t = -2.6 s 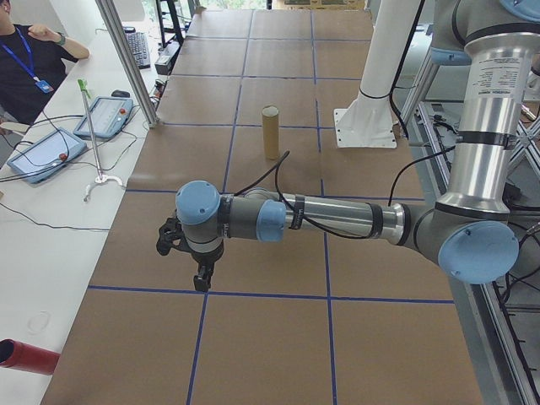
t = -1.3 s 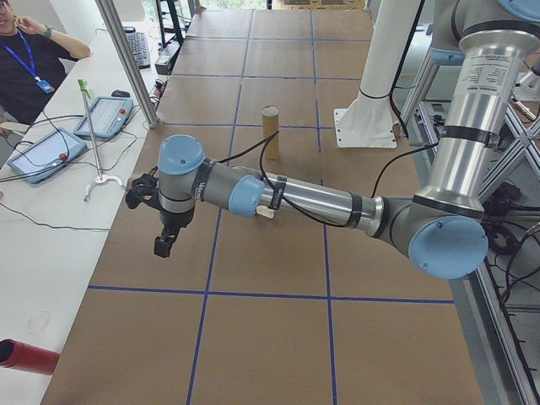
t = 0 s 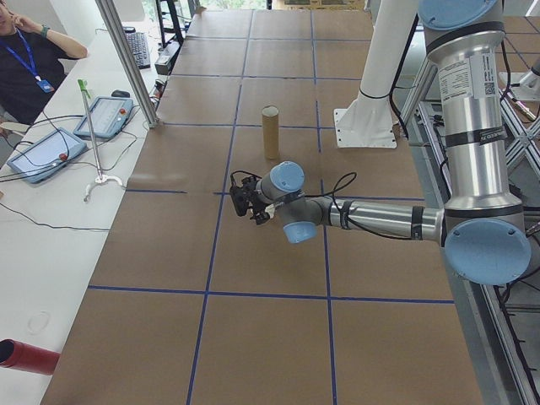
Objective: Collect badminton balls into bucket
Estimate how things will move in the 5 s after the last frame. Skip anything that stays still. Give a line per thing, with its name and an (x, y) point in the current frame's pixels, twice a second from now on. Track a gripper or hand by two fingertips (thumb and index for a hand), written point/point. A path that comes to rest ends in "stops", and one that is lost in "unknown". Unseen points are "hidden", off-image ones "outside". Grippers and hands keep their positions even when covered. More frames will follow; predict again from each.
white shuttlecock: (263, 211) (263, 211) (263, 211) (263, 211) (263, 211) (264, 210) (266, 209) (267, 204) (263, 178) (259, 153) (258, 128)
black robot gripper: (256, 224)/(261, 223) (267, 218)/(271, 214) (274, 214)/(278, 209) (275, 217)/(278, 212) (276, 218)/(278, 213) (275, 215)/(278, 212) (273, 211)/(276, 208) (270, 203)/(273, 200) (265, 175)/(268, 173) (260, 147)/(263, 145) (257, 120)/(261, 119)
hand with wristwatch on the right: (16, 24)/(10, 16) (16, 25)/(10, 18) (15, 26)/(10, 19) (15, 26)/(10, 19) (15, 26)/(10, 19) (15, 26)/(10, 18) (16, 25)/(11, 17) (19, 27)/(13, 18) (34, 41)/(28, 35) (48, 55)/(43, 51) (63, 69)/(59, 68)
hand on the left: (8, 127)/(8, 134) (8, 127)/(8, 134) (9, 128)/(9, 134) (9, 128)/(10, 135) (10, 129)/(11, 136) (11, 130)/(12, 137) (11, 130)/(12, 137) (12, 129)/(13, 136) (22, 122)/(21, 130) (32, 115)/(30, 125) (39, 111)/(35, 121)

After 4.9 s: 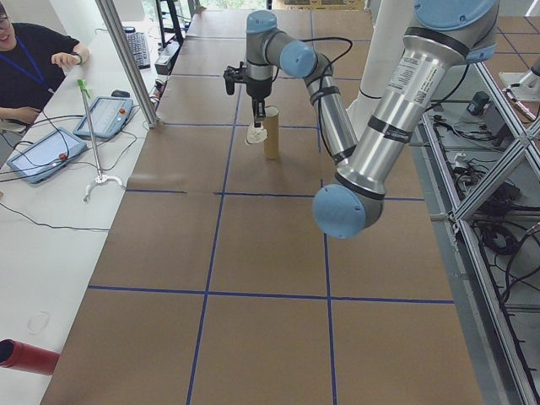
white shuttlecock: (256, 134) (260, 112) (264, 97) (267, 98) (269, 100) (270, 105) (270, 110) stops
black robot gripper: (256, 127)/(260, 126) (260, 104)/(263, 104) (263, 89)/(266, 88) (265, 90)/(268, 89) (267, 90)/(270, 89) (264, 97)/(266, 96) (261, 105)/(262, 102) (234, 153)/(238, 152) (208, 200)/(213, 201) (197, 242)/(203, 244) (207, 276)/(213, 277)
hand with wristwatch on the right: (59, 66)/(53, 62) (73, 78)/(73, 82) (83, 86)/(87, 95) (84, 85)/(88, 94) (85, 84)/(89, 93) (89, 81)/(94, 89) (93, 79)/(100, 84) (96, 83)/(105, 86) (99, 86)/(110, 88) (102, 88)/(113, 89) (102, 89)/(114, 90)

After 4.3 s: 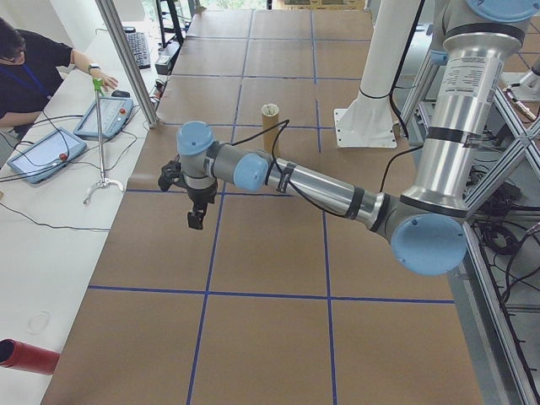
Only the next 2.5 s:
black robot gripper: (193, 228)/(199, 230) (203, 262)/(209, 263) (213, 296)/(219, 296) (215, 301)/(221, 301) (213, 294)/(219, 294) (213, 291)/(219, 291)

